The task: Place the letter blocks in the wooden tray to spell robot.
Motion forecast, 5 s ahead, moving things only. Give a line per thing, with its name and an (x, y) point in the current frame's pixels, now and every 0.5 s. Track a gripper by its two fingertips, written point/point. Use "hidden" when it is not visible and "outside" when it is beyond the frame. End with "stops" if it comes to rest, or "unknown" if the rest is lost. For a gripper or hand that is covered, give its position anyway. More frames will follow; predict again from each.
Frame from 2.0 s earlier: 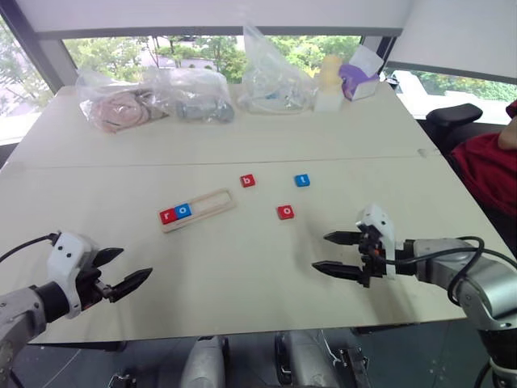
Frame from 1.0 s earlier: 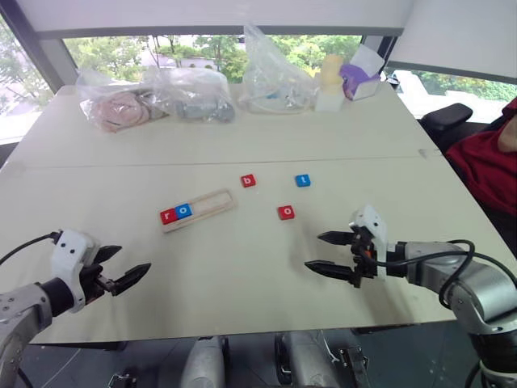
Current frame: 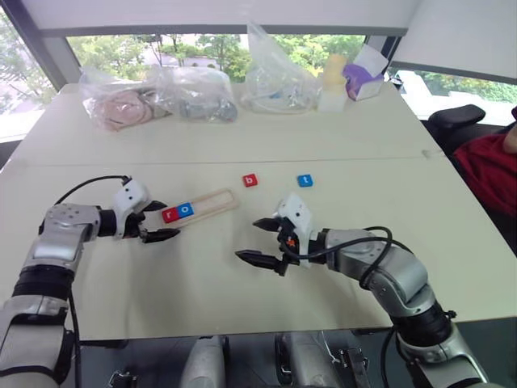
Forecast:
wooden tray: (200, 210) (202, 210) (227, 234) (229, 235) (223, 236) stops
red letter r block: (170, 215) (173, 217) (198, 232) (201, 232) (194, 234) stops
blue letter o block: (185, 210) (188, 211) (214, 231) (216, 231) (210, 233) stops
red letter b block: (250, 180) (250, 182) (250, 182) (245, 181) (238, 182) (239, 181) (243, 181) (295, 179) (322, 227) (323, 227) (317, 226)
red letter o block: hidden (288, 213) (288, 213) (283, 213) (277, 213) (278, 213) hidden (281, 213) stops
blue letter t block: (305, 180) (305, 182) (305, 182) (300, 181) (293, 179) (293, 179) (288, 179) hidden (293, 179) stops
left gripper: (167, 205)/(181, 230) (174, 207)/(185, 230) (203, 221)/(204, 249) (202, 220)/(202, 253) (174, 215)/(181, 245) (140, 188)/(167, 209) (137, 187)/(166, 208) (204, 187)/(225, 214) (238, 197)/(250, 228) (238, 193)/(253, 221) (232, 204)/(245, 235)
right gripper: (252, 224)/(234, 253) (269, 217)/(250, 243) (320, 198)/(296, 217) (311, 202)/(288, 221) (282, 185)/(259, 201) (245, 177)/(227, 183) (248, 178)/(235, 184) (299, 173)/(286, 180) (328, 225)/(313, 227) (343, 198)/(322, 204) (330, 206)/(317, 217)

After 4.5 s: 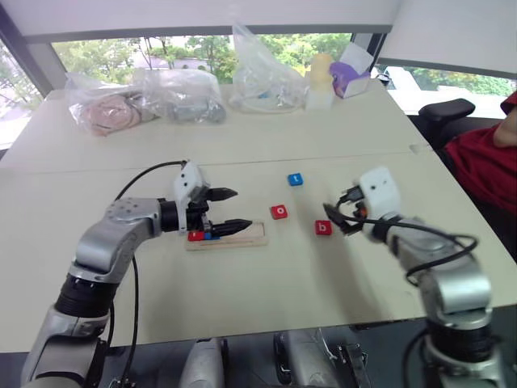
red letter b block: (323, 227) (317, 226) (312, 226) (263, 213) (228, 216) (230, 229) stops
red letter o block: (279, 212) (277, 212) (276, 212) hidden hidden hidden hidden hidden (279, 211) (282, 207) (309, 217)
left gripper: (238, 193)/(253, 221) (232, 204)/(245, 235) (225, 215)/(237, 248) (186, 220)/(200, 251) (164, 221)/(180, 250) (170, 221)/(186, 250) (185, 215)/(201, 245) (205, 205)/(221, 235) (225, 192)/(242, 224) (226, 199)/(242, 230) (240, 217)/(251, 254)
right gripper: (343, 198)/(322, 204) (330, 206)/(317, 217) (317, 215)/(311, 229) (266, 206)/(262, 222) (231, 208)/(228, 225) (232, 220)/(230, 237) (247, 216)/(240, 233) (272, 206)/(257, 222) (289, 198)/(268, 212) (284, 198)/(273, 209) (313, 209)/(302, 221)

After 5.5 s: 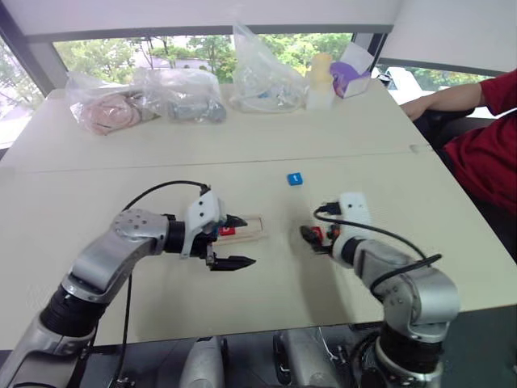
red letter o block: (314, 234) (313, 234) (309, 230) (276, 214) (244, 222) (242, 224) stops
left gripper: (248, 224)/(257, 261) (224, 226)/(232, 264) (202, 226)/(211, 265) (187, 223)/(198, 258) (184, 222)/(197, 254) (185, 223)/(199, 254) (187, 224)/(202, 255) (188, 223)/(204, 255) (189, 223)/(204, 255) (195, 210)/(212, 241) (202, 194)/(220, 223)
right gripper: (324, 216)/(300, 228) (319, 211)/(309, 242) (301, 216)/(299, 242) (269, 207)/(267, 222) (238, 214)/(237, 233) (234, 214)/(236, 236) (230, 215)/(234, 240) (233, 207)/(233, 238) (234, 203)/(233, 234) (251, 195)/(247, 220) (273, 183)/(264, 200)

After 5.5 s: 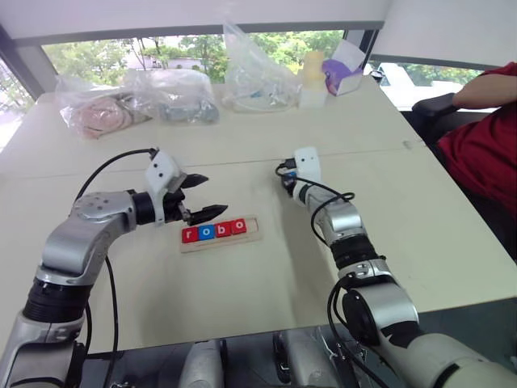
blue letter t block: (290, 177) (308, 189) (294, 210) (291, 216) (293, 217) (280, 218) (258, 221) (257, 221) (253, 220) (251, 215) (250, 214)
left gripper: (209, 178)/(229, 206) (223, 204)/(238, 236) (227, 211)/(240, 244) (220, 212)/(232, 246) (214, 219)/(224, 254) (205, 220)/(216, 254) (192, 219)/(204, 252) (192, 217)/(204, 248) stops
right gripper: (294, 172)/(282, 180) (310, 184)/(297, 194) (298, 202)/(286, 212) (305, 190)/(289, 206) (295, 201)/(285, 227) (279, 208)/(275, 227) (257, 212)/(254, 230) (256, 213)/(254, 230) (254, 209)/(252, 232) (254, 202)/(253, 231) (256, 197)/(252, 226)

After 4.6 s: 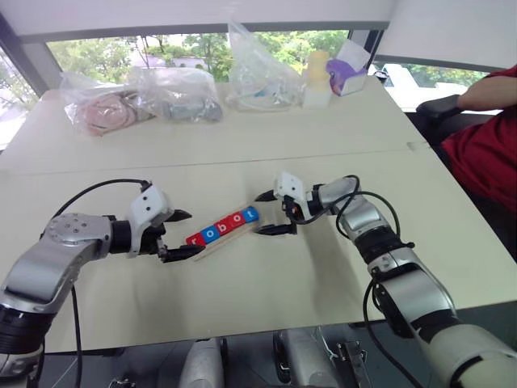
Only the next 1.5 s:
right gripper: (254, 200)/(253, 231) (256, 196)/(251, 225) (256, 192)/(251, 221) (263, 193)/(260, 225)

